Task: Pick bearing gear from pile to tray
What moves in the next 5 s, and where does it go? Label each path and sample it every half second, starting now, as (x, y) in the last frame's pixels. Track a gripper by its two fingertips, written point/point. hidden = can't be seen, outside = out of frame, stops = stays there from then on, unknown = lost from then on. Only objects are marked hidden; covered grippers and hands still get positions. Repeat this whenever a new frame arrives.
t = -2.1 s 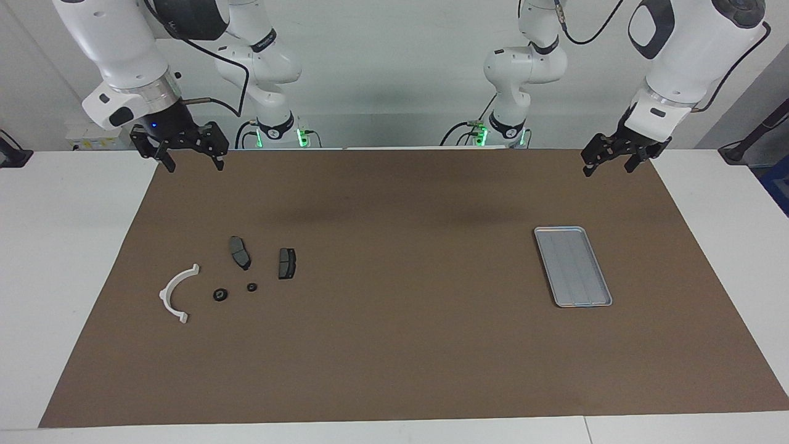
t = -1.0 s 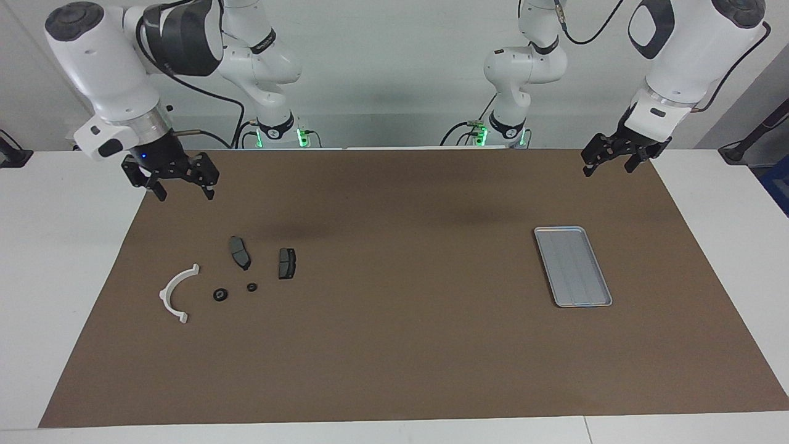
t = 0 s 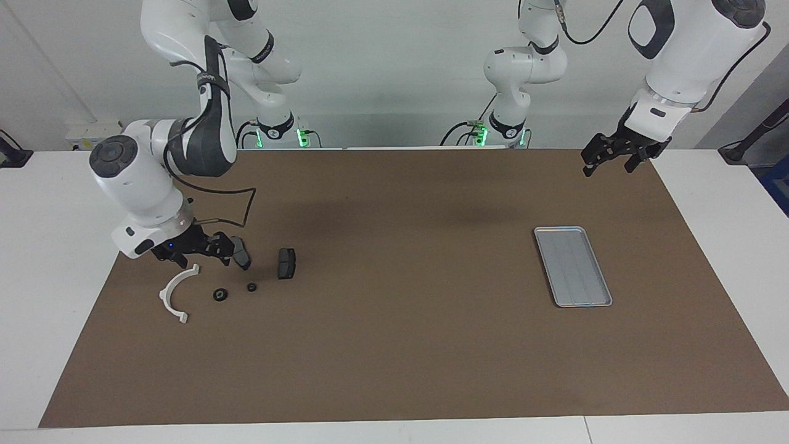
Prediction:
larger black bearing gear: (221, 295) (221, 295) (221, 295) (221, 295) (221, 295) (222, 293) (280, 271) (363, 246) (400, 244) (404, 253) (404, 255)
robot's right gripper: (188, 273)/(227, 271) (190, 283)/(228, 280) (193, 296)/(230, 294) (198, 298)/(234, 296) (206, 300)/(231, 298) (218, 295)/(232, 294) (295, 263)/(310, 264) (373, 244)/(386, 246) (398, 249)/(411, 251) (400, 257)/(412, 258) (399, 259)/(411, 261)

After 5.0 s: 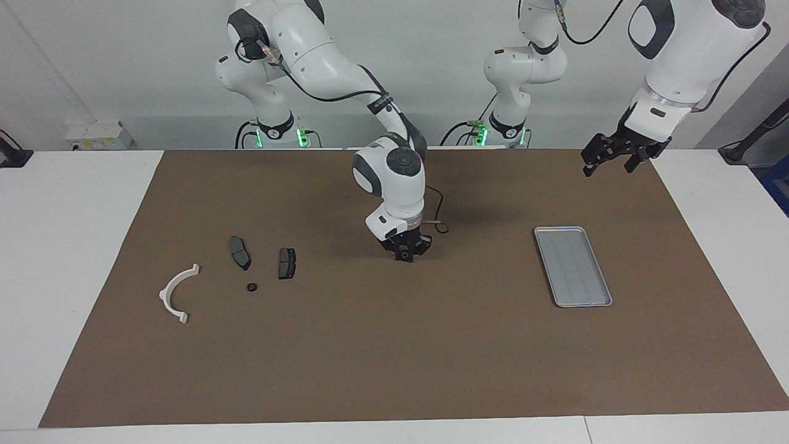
smaller black bearing gear: (251, 287) (251, 287) (251, 287) (251, 287) (251, 287) (251, 287) (251, 287) (251, 287) (248, 287) (235, 287) (224, 286)
robot's left gripper: (589, 173)/(627, 169) (589, 173)/(627, 169) (589, 173)/(627, 169) (589, 173)/(627, 169) (588, 173)/(627, 169) (581, 181)/(618, 175) (532, 200)/(568, 194) (469, 231)/(503, 224) (419, 266)/(449, 253) (397, 264)/(426, 251) (393, 263)/(421, 250)
robot's right gripper: (399, 259)/(411, 261) (377, 256)/(410, 262) (267, 283)/(308, 281) (233, 289)/(271, 283) (230, 285)/(267, 279) (233, 286)/(268, 280) (236, 287)/(271, 281) (238, 290)/(264, 286) (247, 291)/(256, 290) (228, 288)/(238, 287) (221, 289)/(231, 287)

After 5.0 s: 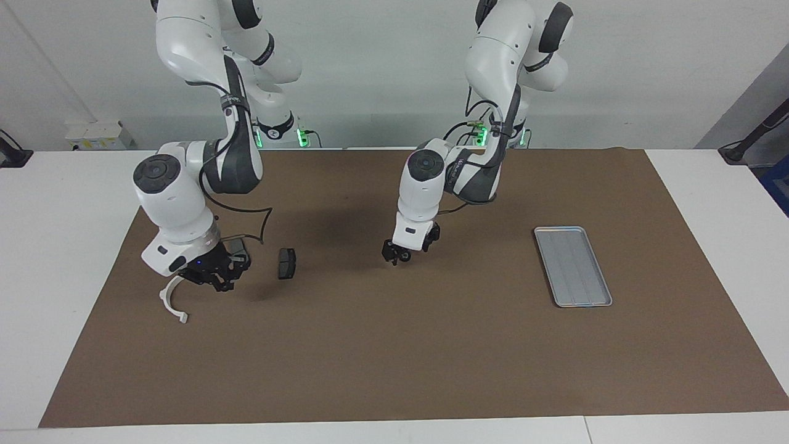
larger black bearing gear: (404, 255) (404, 255) (404, 255) (404, 255) (405, 256) (435, 257) (506, 244) (550, 242) stops
smaller black bearing gear: (224, 286) (224, 286) (226, 286) (226, 286) (229, 286) (244, 283) (314, 269) (400, 227) (406, 238) (409, 246) (409, 247)
robot's left gripper: (394, 263)/(422, 250) (388, 259)/(416, 247) (388, 261)/(416, 249) (394, 262)/(411, 254) (398, 261)/(408, 256) (446, 259)/(457, 253) (519, 249)/(530, 245) (546, 247)/(557, 244) stops
robot's right gripper: (221, 289)/(231, 287) (221, 289)/(231, 287) (222, 289)/(232, 287) (223, 288)/(233, 286) (224, 288)/(234, 286) (238, 287)/(248, 286) (334, 262)/(343, 262) (396, 230)/(404, 230) (406, 242)/(414, 242) (407, 248)/(415, 248) (403, 248)/(418, 249)

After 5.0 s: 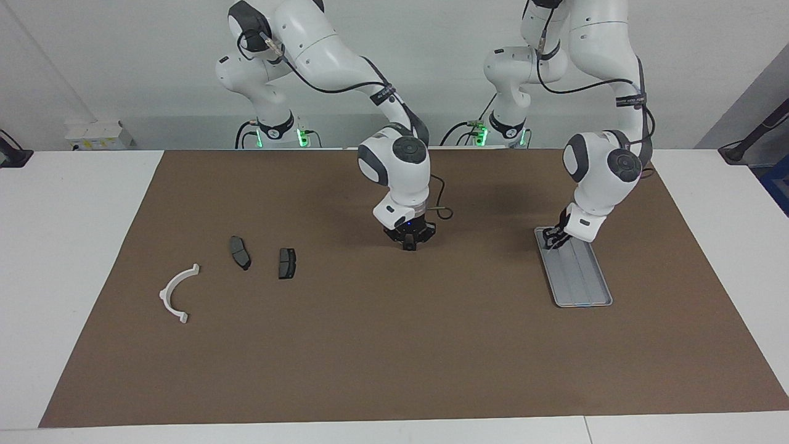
robot's left gripper: (548, 247)/(558, 244) (548, 248)/(563, 243) (557, 253)/(575, 248) (507, 269)/(527, 261) (437, 279)/(463, 268) (402, 263)/(429, 251) (402, 253)/(427, 240) (400, 256)/(421, 244) (396, 253)/(418, 241) (399, 254)/(416, 244) (404, 252)/(411, 248)
robot's right gripper: (403, 248)/(417, 249) (382, 238)/(419, 240) (272, 263)/(314, 254) (176, 223)/(223, 217) (167, 201)/(213, 200) (161, 187)/(207, 187) (157, 178)/(202, 178) (159, 175)/(204, 175) (165, 175)/(209, 175) stops

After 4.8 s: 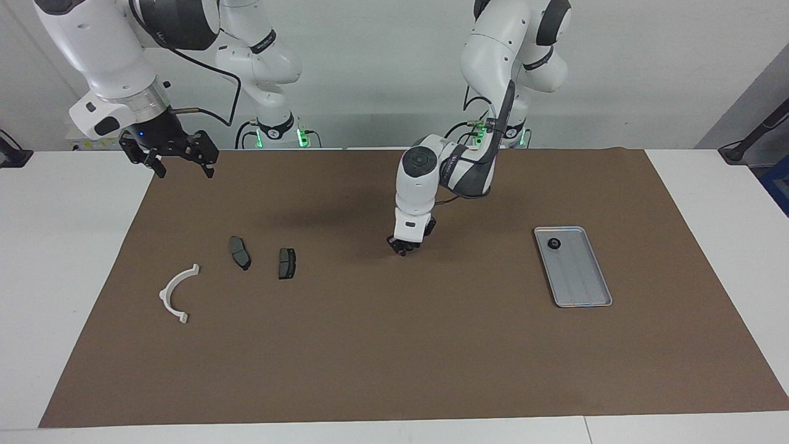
smaller black bearing gear: (409, 247) (419, 250) (435, 253) (484, 260) (572, 272) (585, 272) (589, 271) (586, 274) stops
robot's left gripper: (401, 254)/(414, 246) (404, 252)/(411, 248) (441, 258)/(448, 254) (516, 273)/(524, 271) (571, 277)/(578, 275) (587, 277)/(595, 276) (587, 276)/(594, 274) (582, 278)/(590, 277) (578, 279)/(592, 276) (591, 270)/(621, 262) (603, 225)/(635, 218)

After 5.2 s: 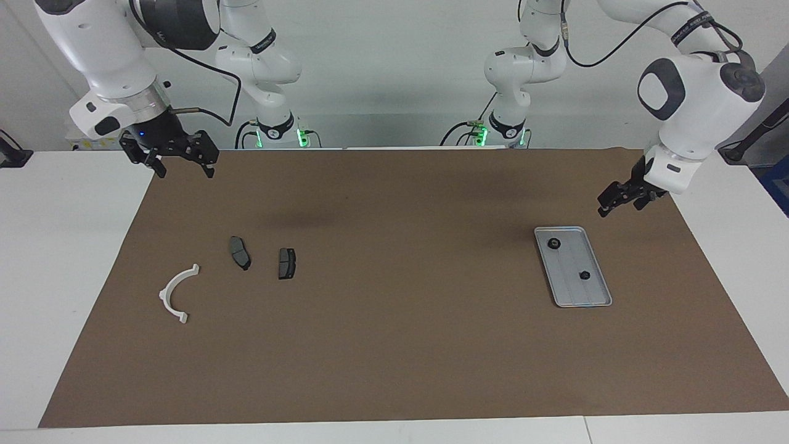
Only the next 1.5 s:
robot's left gripper: (604, 209)/(637, 202) (599, 188)/(634, 183) stops

